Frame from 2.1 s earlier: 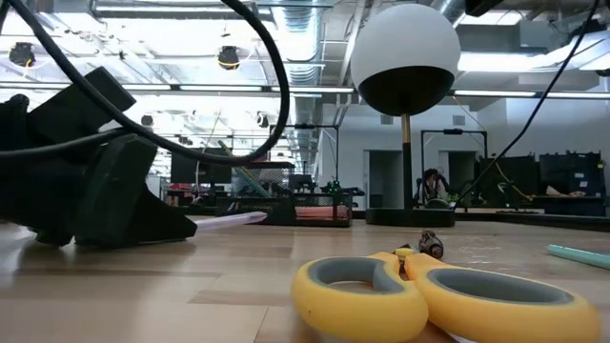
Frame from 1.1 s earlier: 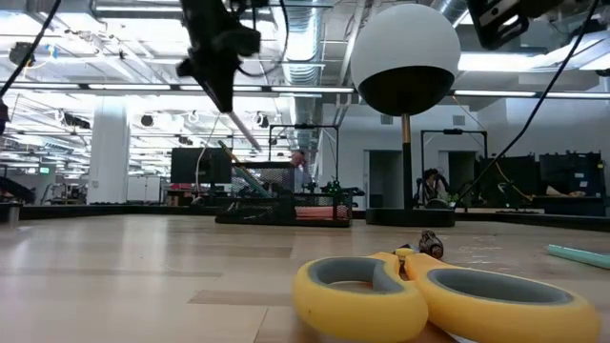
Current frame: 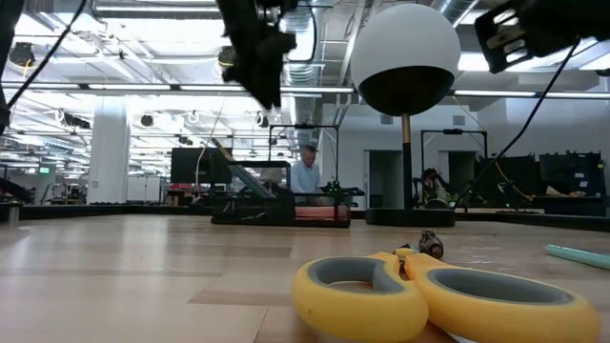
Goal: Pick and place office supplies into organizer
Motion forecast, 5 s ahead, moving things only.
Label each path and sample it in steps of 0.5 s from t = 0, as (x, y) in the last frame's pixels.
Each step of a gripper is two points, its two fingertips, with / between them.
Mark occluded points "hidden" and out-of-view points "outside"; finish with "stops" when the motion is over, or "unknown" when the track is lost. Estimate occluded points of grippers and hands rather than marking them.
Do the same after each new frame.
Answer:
green pencil: (599, 260) (599, 260) (599, 260) (599, 260) (599, 260) (599, 260) (599, 260) (595, 260) (590, 260) (569, 270) (545, 282)
robot's left gripper: (271, 115)/(278, 112) (269, 25)/(278, 19) outside (210, 42)/(219, 36) (200, 48)/(210, 41) (200, 48)/(209, 41) (198, 49)/(206, 42) stops
robot's right gripper: (559, 9)/(531, 23) outside/(606, 71) outside outside outside outside outside outside outside outside outside

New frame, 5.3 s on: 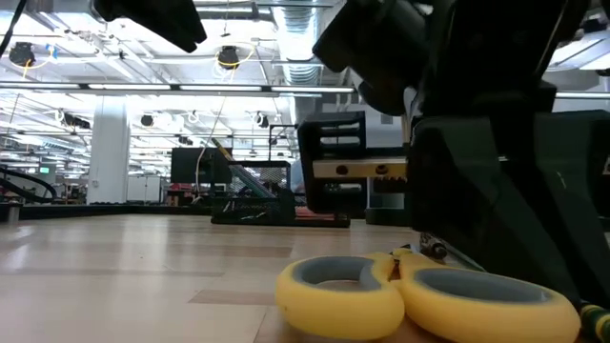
green pencil: (530, 289) (536, 284) (542, 278) (545, 275) stops
yellow-handled scissors: (419, 293) (419, 293) (419, 293) (419, 293) (419, 293) (419, 293) (421, 293) (427, 293) (430, 293) stops
robot's left gripper: (195, 51)/(202, 42) (197, 50)/(206, 41) (198, 49)/(207, 40) (203, 47)/(215, 36) (249, 82)/(265, 57) (345, 197)/(365, 186) (411, 219)/(437, 211) (394, 238)/(421, 234) (382, 213)/(408, 208) (399, 221)/(427, 212) (369, 239)/(395, 234)
robot's right gripper: outside (540, 137)/(539, 137) (544, 251)/(544, 251) (482, 157)/(482, 157) outside outside outside outside outside (579, 40)/(579, 40) (581, 16)/(581, 16)

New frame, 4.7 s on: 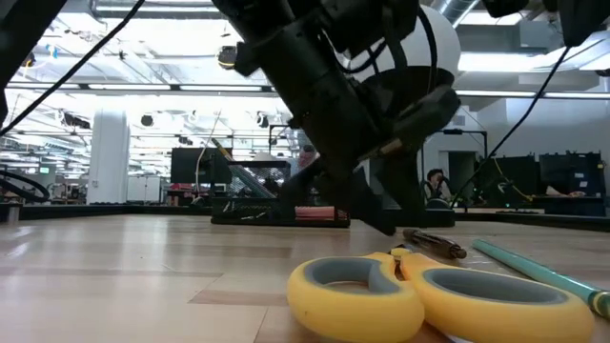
dark red pen: (435, 244) (437, 244) (439, 244) (441, 243) (436, 237) (428, 233) (421, 232) (417, 232) (394, 208) (290, 118) (270, 134)
yellow-handled scissors: (431, 293) (438, 294) (448, 294) stops
robot's left gripper: (394, 234)/(422, 226) (314, 236)/(337, 237) (396, 171)/(421, 159) (391, 238)/(420, 230) (344, 237)/(369, 236) (339, 181)/(352, 187) (370, 218)/(388, 221) (382, 242)/(402, 244) (382, 235)/(384, 236) (278, 96)/(278, 97) (249, 129)/(250, 129)
robot's right gripper: (579, 44)/(579, 44) outside outside outside outside outside outside outside outside outside outside

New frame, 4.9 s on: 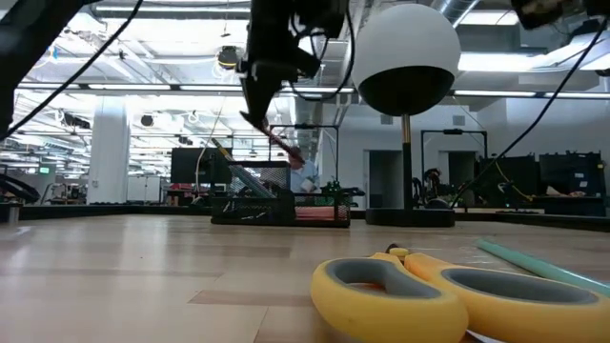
dark red pen: (273, 137) (258, 128) (231, 141) (235, 148) (255, 159) (263, 181) stops
robot's left gripper: (254, 125)/(254, 125) (245, 109)/(246, 109) (208, 132)/(209, 132) (212, 134)/(213, 135) (248, 131)/(247, 132) (258, 130)/(260, 134) (255, 55)/(265, 54) outside (298, 10)/outside outside outside
robot's right gripper: outside outside outside outside outside outside outside outside outside (480, 43)/(480, 43) (469, 55)/(469, 55)

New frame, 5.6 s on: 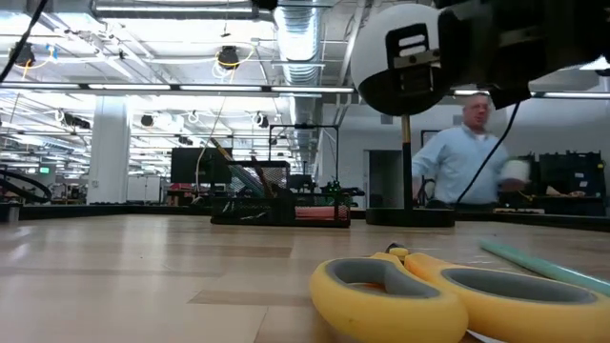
green pencil: (549, 272) (549, 272) (549, 272) (549, 271) (547, 271) (547, 271) (555, 271) (555, 275) (523, 264) hidden hidden
robot's left gripper: outside outside outside outside outside outside outside outside outside outside (284, 1)/outside
robot's right gripper: outside/(507, 16) (606, 61)/(533, 66) (551, 74)/(493, 79) (546, 207)/(495, 210) (553, 293)/(506, 288) (549, 295)/(509, 291) (554, 295)/(518, 290) (554, 293)/(543, 292) (484, 224)/(484, 224) outside outside

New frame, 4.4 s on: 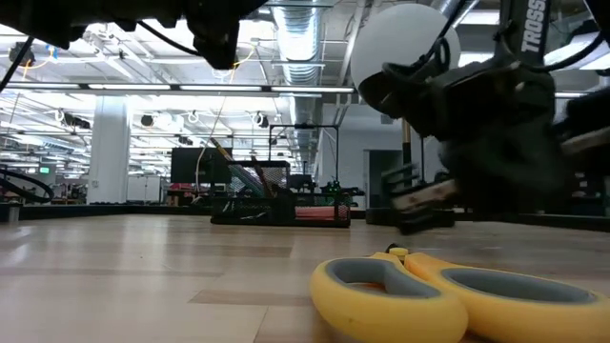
robot's left gripper: outside (284, 0)/outside (291, 1)/outside outside outside outside outside outside outside outside outside
robot's right gripper: (569, 199)/(567, 199) outside outside outside outside outside outside outside outside outside outside

